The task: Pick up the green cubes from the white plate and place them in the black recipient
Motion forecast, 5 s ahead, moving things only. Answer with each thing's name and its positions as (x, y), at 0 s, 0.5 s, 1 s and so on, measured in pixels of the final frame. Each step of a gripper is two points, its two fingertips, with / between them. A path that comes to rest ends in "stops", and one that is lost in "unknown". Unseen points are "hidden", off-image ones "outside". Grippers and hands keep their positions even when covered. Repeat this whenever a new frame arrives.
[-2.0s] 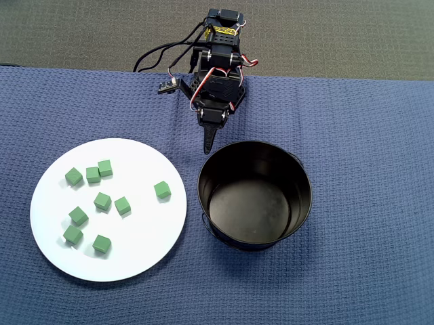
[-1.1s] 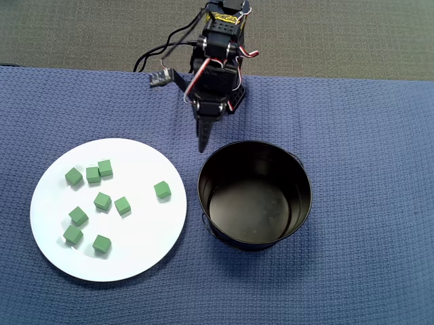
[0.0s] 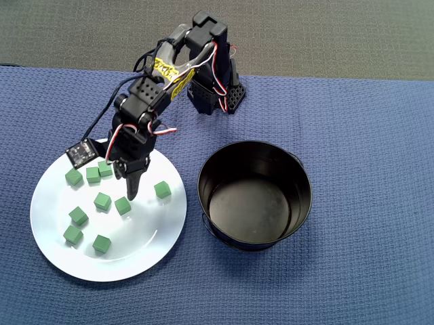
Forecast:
green cube: (123, 206) (123, 206) (123, 206) (125, 198) (152, 198) (194, 207) (236, 216) (245, 218) stops
gripper: (119, 183)/(126, 194) (117, 194)/(122, 206) (121, 199)/(126, 211) (122, 204)/(123, 206) (145, 160)/(146, 162) (248, 169)/(249, 171) (248, 174)/(258, 191) (148, 177)/(149, 179) (128, 179)/(131, 184) (136, 179)/(149, 197) (144, 182)/(155, 198)

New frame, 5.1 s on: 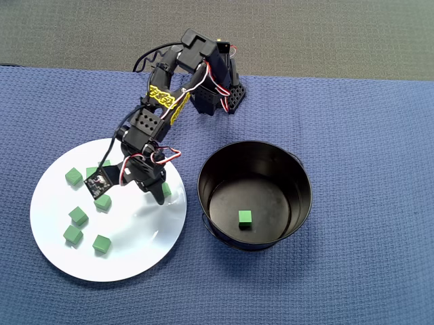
green cube: (163, 190) (162, 190) (162, 190) (160, 189) (161, 179) (192, 153) (263, 186) (281, 195) stops
gripper: (147, 183)/(158, 198) (152, 183)/(161, 198) (156, 183)/(162, 193) (156, 184)/(158, 187) (155, 180)/(156, 182) (193, 146)/(194, 148) (264, 181)/(272, 188) (183, 182)/(193, 204) (86, 173)/(103, 189) (58, 180)/(74, 193) (73, 196)/(89, 208)

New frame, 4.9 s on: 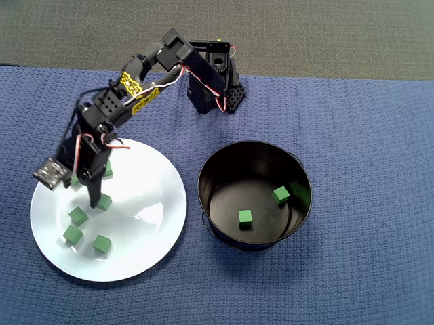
green cube: (102, 201) (104, 198) (104, 198) (104, 199) (104, 199) (104, 199) (104, 199) (104, 199) (104, 199) (106, 200) (115, 197)
gripper: (66, 193)/(83, 205) (82, 202)/(99, 213) (86, 201)/(104, 212) (91, 204)/(110, 213) (98, 209)/(117, 218) (97, 209)/(117, 218) (91, 206)/(110, 215) (92, 205)/(110, 214) (95, 204)/(111, 212) (98, 205)/(111, 211) (99, 205)/(101, 206)

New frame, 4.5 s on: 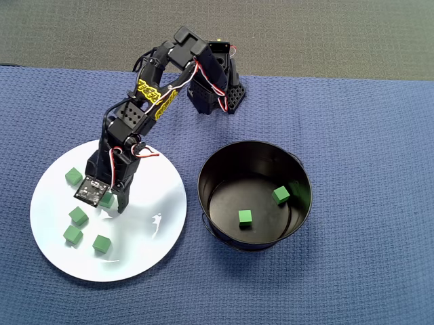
green cube: (106, 200) (115, 197) (123, 194) (156, 198) (225, 212) (265, 225) stops
gripper: (98, 205)/(111, 211) (99, 205)/(101, 206) (109, 195)/(111, 196) (147, 200)/(149, 202) (252, 204)/(253, 205) (254, 196)/(269, 210) (123, 185)/(125, 195) (133, 165)/(134, 176) (141, 151)/(152, 163) (121, 162)/(126, 172) (112, 164)/(114, 174)

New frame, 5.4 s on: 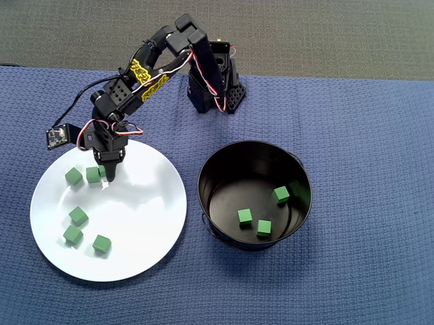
green cube: (264, 228) (264, 228) (264, 228) (264, 228) (263, 236) stops
green cube: (105, 169) (106, 164) (140, 152) (236, 169) (264, 207) (266, 216) stops
green cube: (93, 175) (93, 175) (93, 175) (93, 175) (93, 175) (93, 175) (93, 175) (93, 175) (95, 173) (106, 162) (160, 160)
gripper: (106, 166)/(108, 175) (105, 164)/(106, 166) (135, 152)/(136, 154) (244, 156)/(245, 158) (196, 174)/(206, 186) (93, 169)/(94, 178) (108, 163)/(107, 177) (98, 167)/(95, 181) (96, 168)/(95, 172) (93, 162)/(93, 164) (162, 159)/(162, 161)

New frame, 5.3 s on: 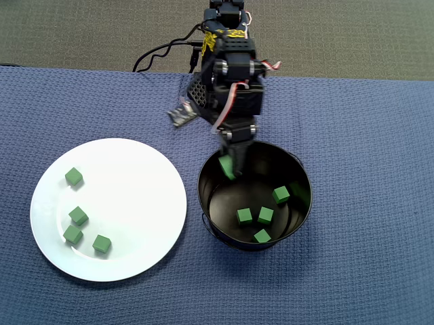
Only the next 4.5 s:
green cube: (229, 167) (237, 179) (244, 192) (249, 200) (249, 200) (249, 200) (249, 200) (249, 200) (244, 199) (241, 198)
green cube: (74, 177) (74, 177) (74, 177) (74, 177) (74, 177) (72, 176) (80, 168) (154, 162) (254, 198) (280, 224)
gripper: (228, 163)/(231, 168) (143, 160)/(159, 189) (76, 160)/(83, 172) (67, 166)/(77, 177) (64, 167)/(72, 179) (67, 176)/(76, 187) (65, 177)/(66, 179) (146, 157)/(146, 158) (237, 165)/(252, 181) (119, 168)/(122, 175)

